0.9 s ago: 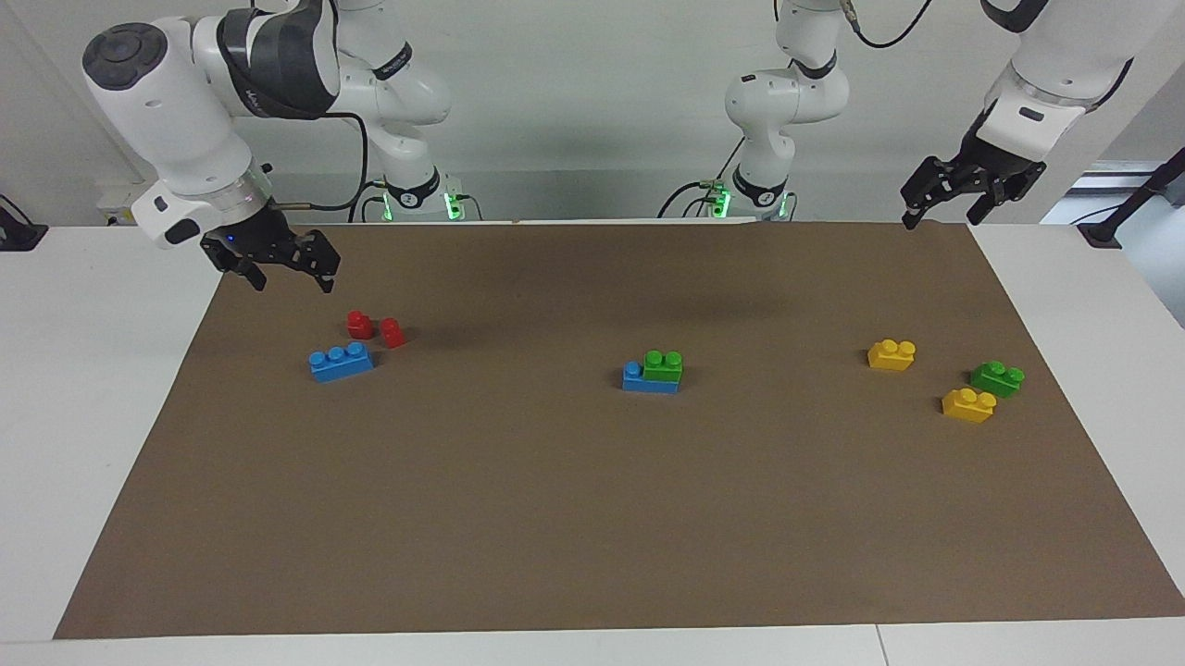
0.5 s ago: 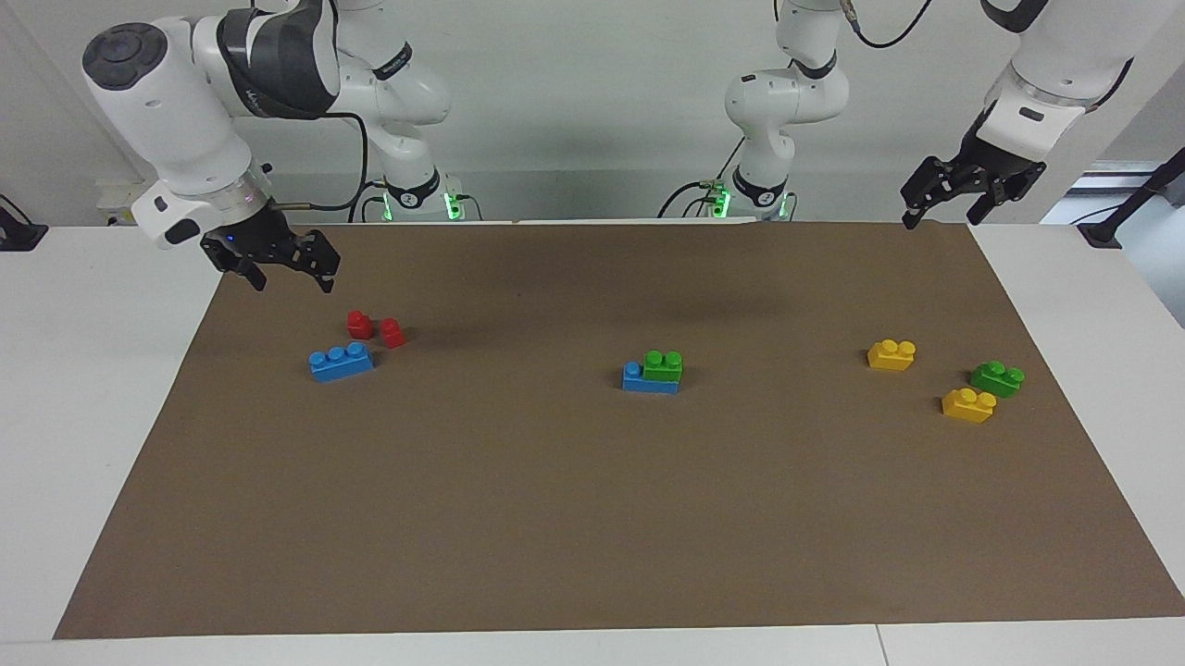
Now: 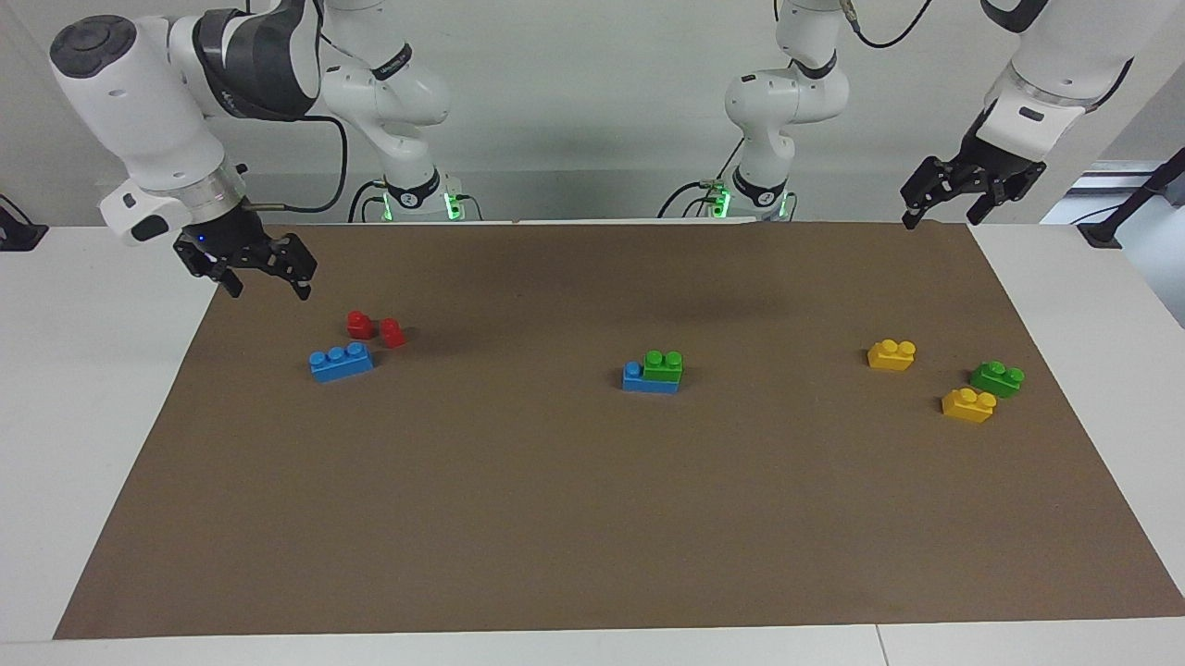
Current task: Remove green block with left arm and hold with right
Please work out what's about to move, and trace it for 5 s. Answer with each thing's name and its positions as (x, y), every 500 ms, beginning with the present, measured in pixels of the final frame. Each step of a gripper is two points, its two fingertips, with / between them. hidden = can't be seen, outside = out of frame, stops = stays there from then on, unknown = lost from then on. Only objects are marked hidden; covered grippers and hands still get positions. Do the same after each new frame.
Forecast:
robot's left gripper: (913, 224)/(973, 219) (913, 224)/(973, 219) (913, 224)/(973, 219) (891, 237)/(945, 225) (797, 282)/(821, 250) (719, 334)/(717, 294) (707, 362)/(693, 321) (701, 373)/(684, 331) (685, 385)/(669, 345) (682, 389)/(668, 350) (675, 381)/(670, 365)
robot's right gripper: (241, 293)/(304, 295) (333, 300)/(368, 331) (464, 319)/(472, 363) (540, 337)/(538, 383) (591, 344)/(591, 388) (606, 347)/(609, 390) (625, 358)/(625, 400) (626, 363)/(627, 400) (632, 373)/(632, 391) stops

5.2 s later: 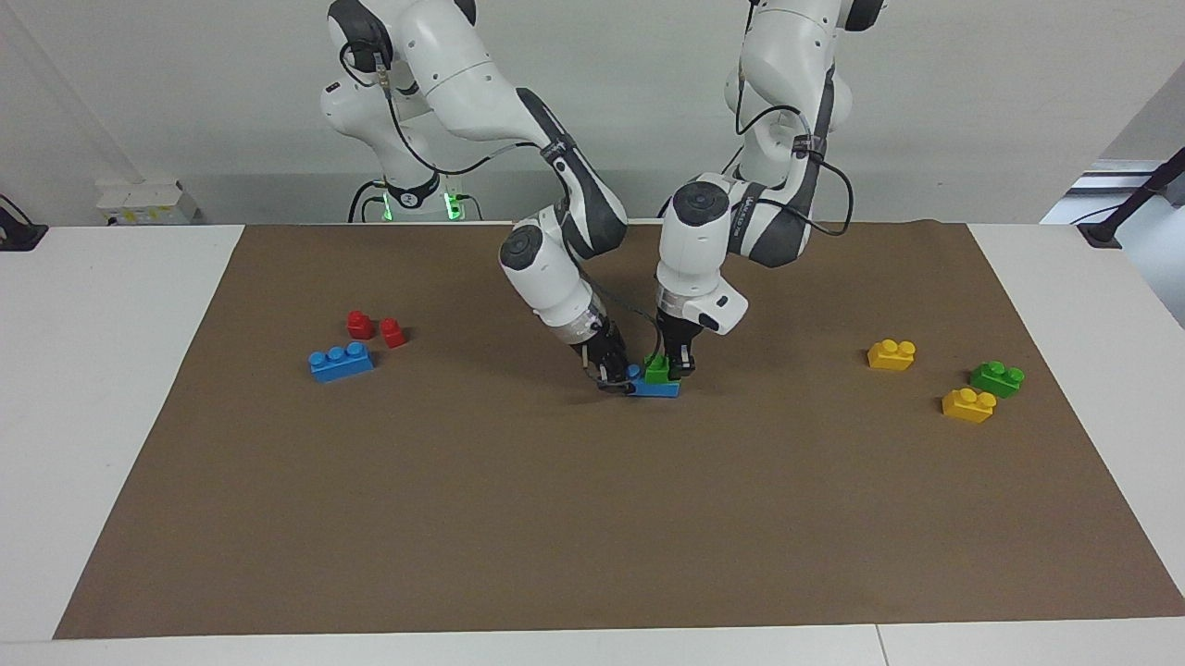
green block: (663, 368) (673, 356) (749, 337) (854, 345) (905, 379) (893, 412) (881, 424) stops
long blue block: (652, 383) (652, 382) (626, 394) (445, 394) (370, 394) (382, 410) stops
robot's left gripper: (674, 380)/(670, 365) (684, 362)/(680, 347) (758, 345)/(755, 329) (868, 359)/(866, 343) (921, 393)/(920, 378) (909, 428)/(911, 413) (894, 439)/(897, 424) (896, 451)/(902, 421) (903, 417)/(930, 386) (915, 311)/(970, 299) (901, 257)/(962, 250)
robot's right gripper: (632, 378)/(632, 393) (633, 377)/(634, 392) (614, 388)/(614, 404) (424, 395)/(424, 414) (352, 394)/(351, 411) (366, 408)/(364, 425) (373, 399)/(370, 434) (329, 376)/(336, 418) (268, 310)/(315, 324) (253, 260)/(317, 265) (251, 259)/(315, 264)

